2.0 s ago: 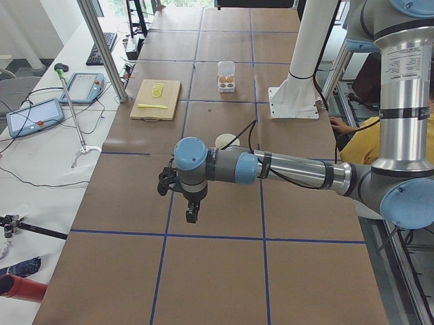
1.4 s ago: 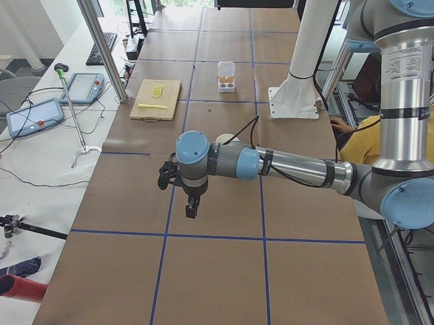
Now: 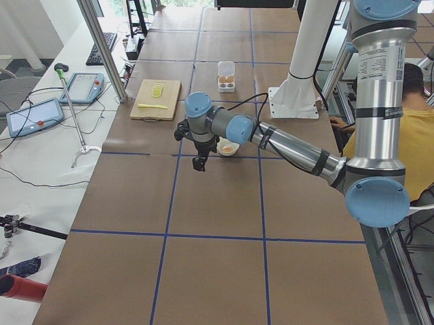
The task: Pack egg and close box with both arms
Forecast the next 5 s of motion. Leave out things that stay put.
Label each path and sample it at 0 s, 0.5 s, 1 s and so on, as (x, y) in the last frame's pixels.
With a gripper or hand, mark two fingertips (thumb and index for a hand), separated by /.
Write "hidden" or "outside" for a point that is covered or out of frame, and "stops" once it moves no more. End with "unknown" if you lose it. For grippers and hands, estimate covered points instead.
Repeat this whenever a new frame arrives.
person's hand: (332, 124)/(330, 118) (345, 123)/(343, 118) (346, 123)/(345, 117) (340, 123)/(340, 116) (333, 123)/(335, 114) (333, 123)/(334, 113) (333, 122)/(335, 111) (333, 121)/(336, 109) (332, 121)/(336, 107) outside outside
robot's left gripper: (202, 171)/(213, 154) (207, 142)/(217, 127) (213, 136)/(221, 122) (219, 141)/(226, 128) (222, 140)/(228, 128) (220, 146)/(226, 135) (225, 148)/(230, 137) (226, 150)/(230, 141) (226, 151)/(231, 143) stops

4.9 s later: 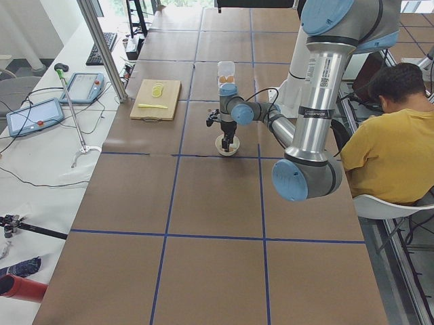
brown egg: (228, 148) (229, 148) (229, 146) (229, 144) (229, 129) (228, 114) (228, 100) (227, 86) (227, 83) stops
robot's left gripper: (227, 152)/(231, 144) (227, 153)/(230, 145) (226, 151)/(229, 146) (226, 144)/(229, 139) (226, 132)/(229, 126) (226, 118)/(229, 112) (224, 102)/(226, 96) (225, 89)/(228, 83) (226, 83)/(228, 77) stops

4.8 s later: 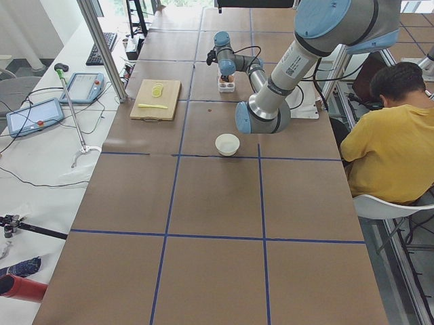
robot's left gripper: (228, 82)/(230, 76) (227, 84)/(231, 72) (225, 86)/(230, 73) (219, 95)/(224, 83) (202, 111)/(209, 98) (194, 124)/(202, 111) (193, 131)/(203, 118) (187, 154)/(198, 141) (185, 182)/(198, 168) (176, 214)/(191, 197) (171, 223)/(185, 204)
robot's right gripper: (221, 14)/(220, 10) (221, 14)/(220, 10) (221, 15)/(220, 10) (220, 23)/(220, 19) (219, 42)/(219, 38) (225, 66)/(226, 61) (233, 82)/(235, 77) (230, 79)/(232, 73) (223, 70)/(225, 65) (217, 51)/(217, 46) (217, 27)/(216, 22)

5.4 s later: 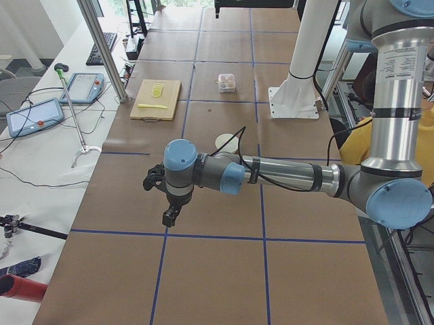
robot's left gripper: (174, 225)/(186, 204) (179, 227)/(189, 205) (180, 218)/(191, 197) (182, 214)/(194, 192) (186, 213)/(199, 193) stops

